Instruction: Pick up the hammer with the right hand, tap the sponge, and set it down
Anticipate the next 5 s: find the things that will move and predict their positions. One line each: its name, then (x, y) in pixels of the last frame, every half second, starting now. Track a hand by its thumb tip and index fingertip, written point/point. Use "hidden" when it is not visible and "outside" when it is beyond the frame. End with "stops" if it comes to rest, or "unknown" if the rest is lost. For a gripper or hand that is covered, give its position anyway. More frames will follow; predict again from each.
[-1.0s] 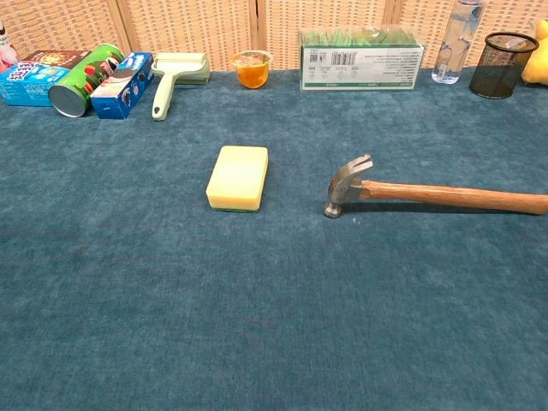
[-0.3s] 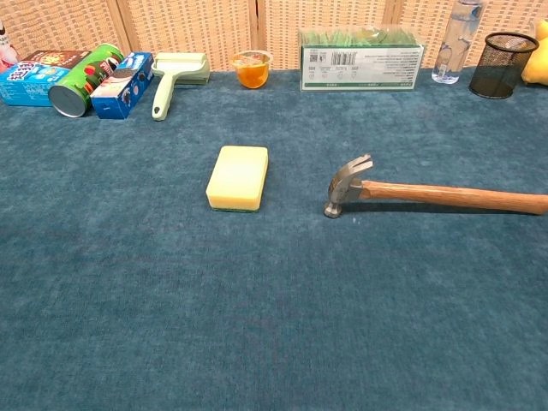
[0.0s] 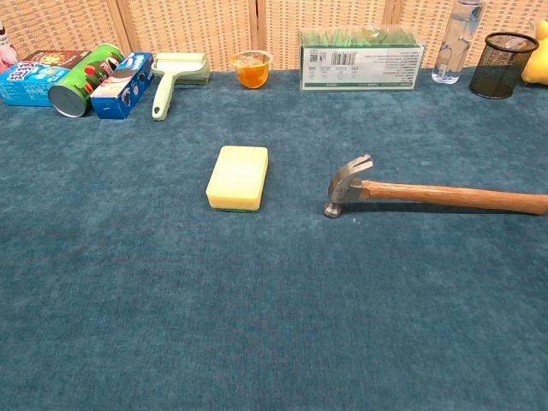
claw hammer with wooden handle: (428, 193) (428, 193) (428, 193) (428, 196) (418, 181) (418, 146) (421, 146) (366, 127) (346, 157) (335, 178) (329, 115)
five-fingered robot hand: outside (512, 169)/(494, 141) (432, 184)/(419, 162) (407, 203)/(403, 182) (388, 196)/(392, 176) (371, 156)/(386, 134) (358, 148)/(377, 126) (302, 110)/(329, 95) (283, 159)/(301, 137) (294, 191)/(301, 166) (261, 112)/(285, 90)

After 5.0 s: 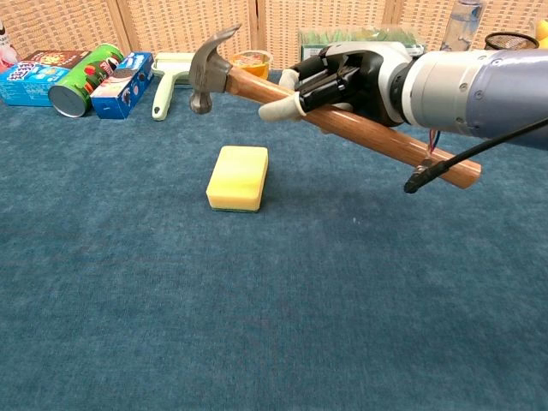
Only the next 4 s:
claw hammer with wooden handle: (329, 115) (340, 124) (348, 153) (360, 133) (414, 146) (444, 172) (459, 195) (460, 207) (461, 223)
yellow sponge: (237, 178) (237, 178) (247, 171) (237, 178) stops
five-fingered robot hand: (261, 112)/(285, 90) (275, 121)/(296, 99) (318, 172)/(326, 150) (320, 150)/(334, 127) (355, 160)/(370, 136) (401, 184)/(409, 158) (418, 186)/(401, 141) (459, 155)/(446, 114) (506, 131)/(507, 105)

